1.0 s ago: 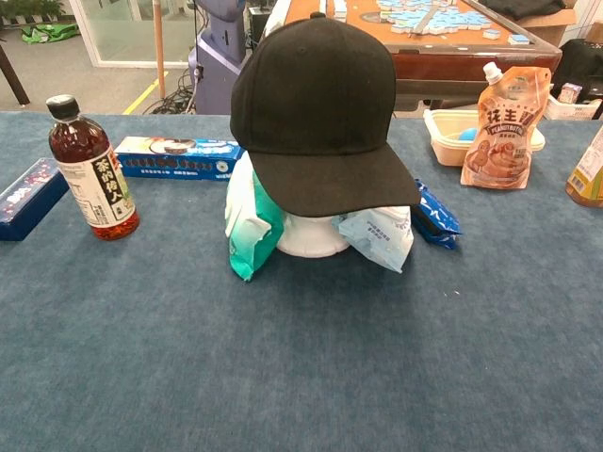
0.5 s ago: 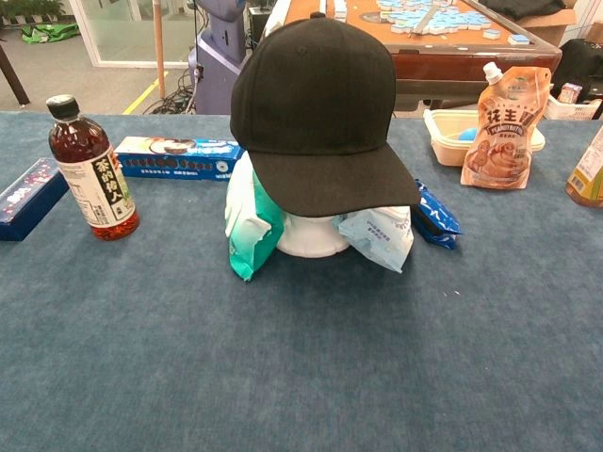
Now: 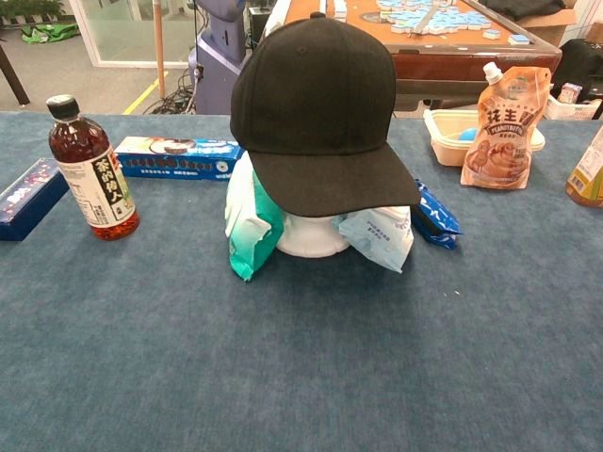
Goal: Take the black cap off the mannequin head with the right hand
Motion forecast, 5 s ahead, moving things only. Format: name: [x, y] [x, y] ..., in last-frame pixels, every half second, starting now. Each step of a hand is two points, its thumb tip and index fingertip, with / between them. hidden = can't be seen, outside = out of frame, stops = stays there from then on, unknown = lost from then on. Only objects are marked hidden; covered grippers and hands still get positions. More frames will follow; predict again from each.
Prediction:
black baseball cap: [321, 117] [321, 117] [321, 117] [321, 117] [322, 113] [326, 102] [323, 83] [326, 73] [334, 59] [341, 41] [343, 10]
right robot hand: outside [506, 203]/[484, 124] [430, 218]/[410, 148] [385, 224]/[371, 162] [368, 202]/[363, 139] [367, 168]/[364, 98] [349, 121]/[344, 80] [354, 90]/[352, 69] [368, 47]/[377, 27] [379, 11]/[390, 1] outside

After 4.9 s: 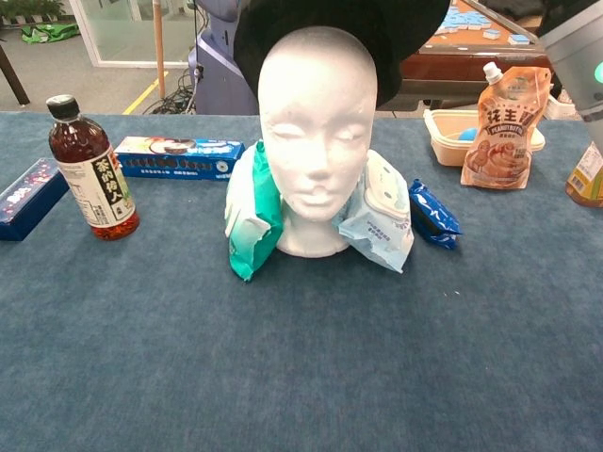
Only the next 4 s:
black baseball cap: [341, 13] [371, 3] [472, 19] [561, 68] [563, 146] [565, 186] [564, 236] [563, 256] [563, 256]

